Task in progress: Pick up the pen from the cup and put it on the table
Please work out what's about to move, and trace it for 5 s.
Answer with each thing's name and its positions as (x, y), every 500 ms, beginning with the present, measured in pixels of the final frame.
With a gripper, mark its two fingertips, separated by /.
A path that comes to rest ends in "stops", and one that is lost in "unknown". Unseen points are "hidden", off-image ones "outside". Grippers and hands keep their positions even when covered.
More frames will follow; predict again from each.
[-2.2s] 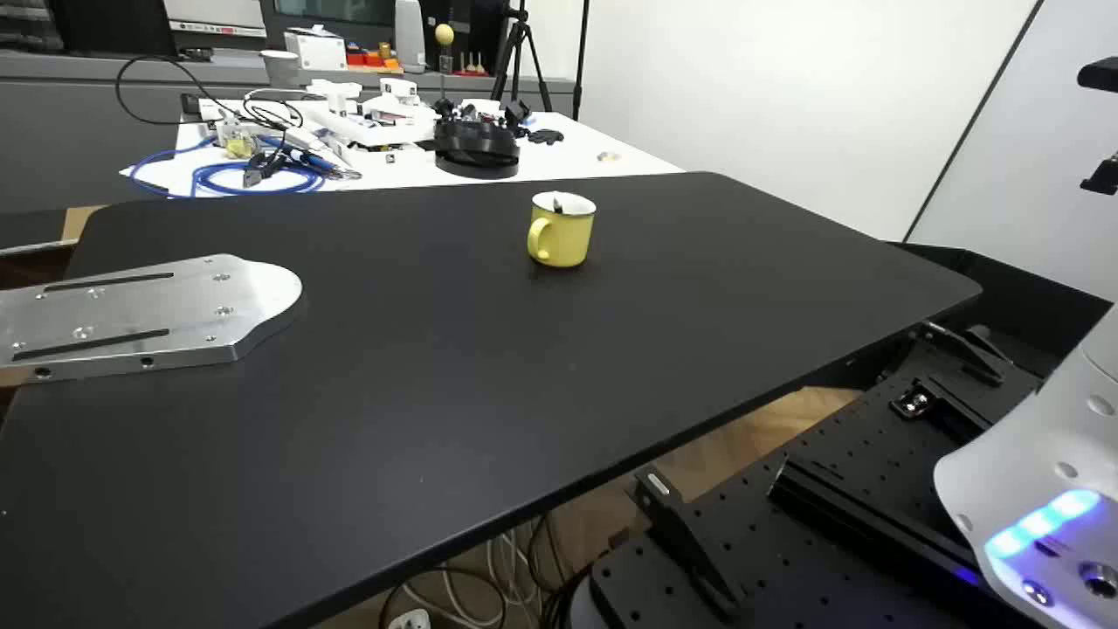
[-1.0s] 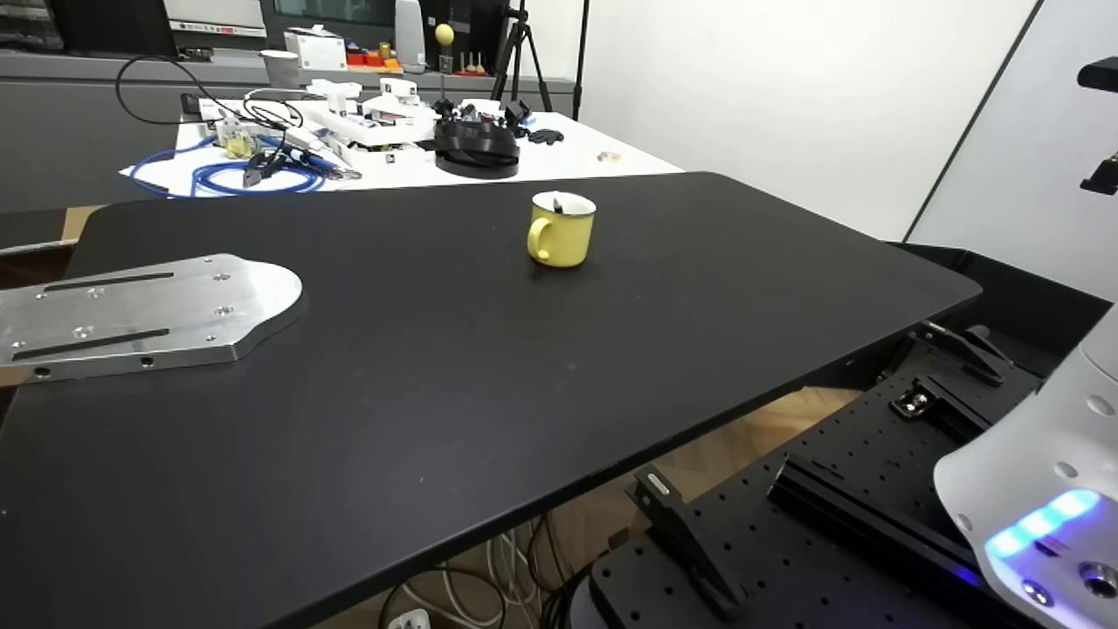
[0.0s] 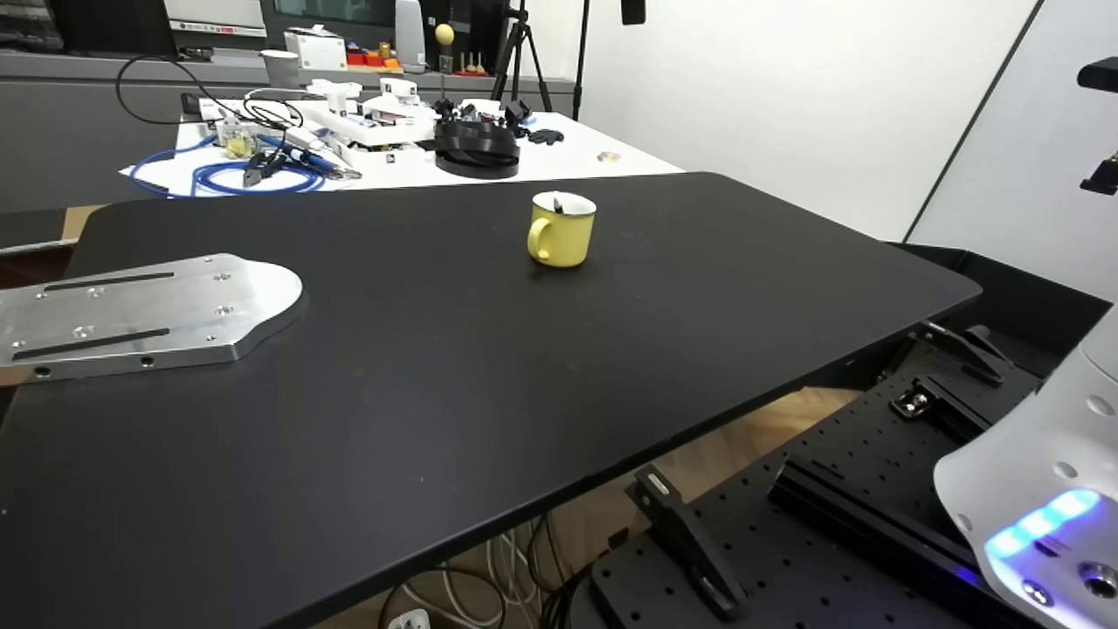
gripper: outside/(633, 20) outside/(632, 28) (606, 90)/(602, 125) (585, 134)/(586, 171) (578, 151)/(582, 189) (573, 169)/(577, 207) (574, 189)/(577, 215) (568, 188)/(569, 216) (556, 181)/(554, 218) (561, 197)/(560, 212) (563, 192)/(563, 197)

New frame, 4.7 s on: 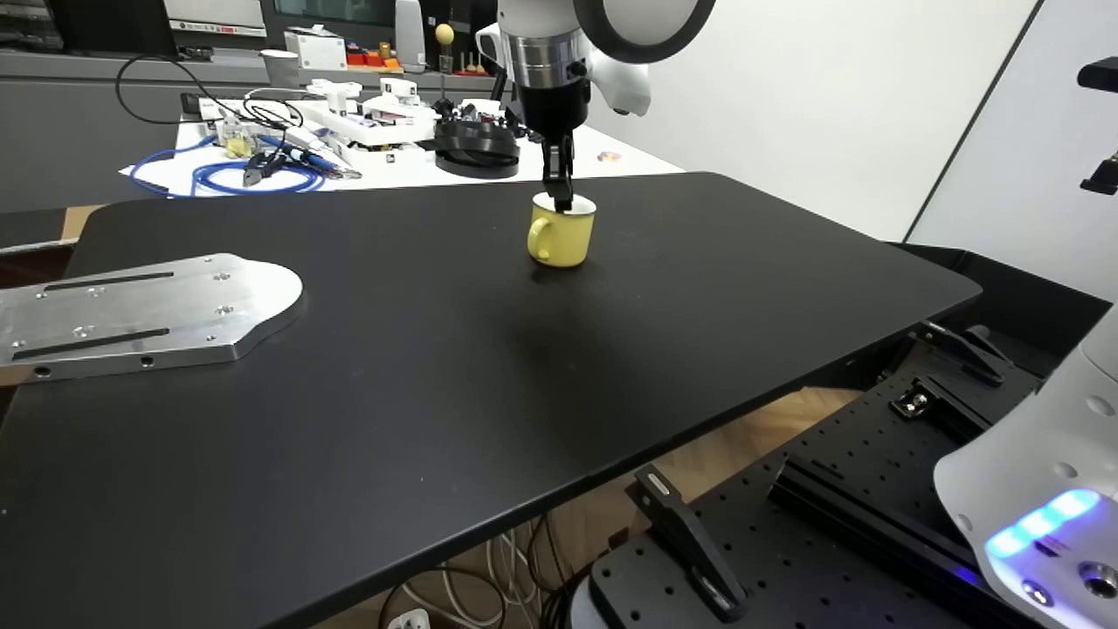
black and white pen: (568, 232) (568, 206) (566, 150) (595, 103) (660, 115) (707, 170) (737, 234) (763, 283) (769, 315) stops
gripper: (562, 199)/(562, 206) (566, 177)/(564, 182) (569, 114)/(569, 114) (599, 59)/(598, 59) (664, 60)/(664, 60) (715, 132)/(715, 132) (739, 204)/(739, 204) (757, 245)/(757, 246) (764, 263)/(764, 263) (762, 269)/(761, 271) (738, 192)/(731, 202)

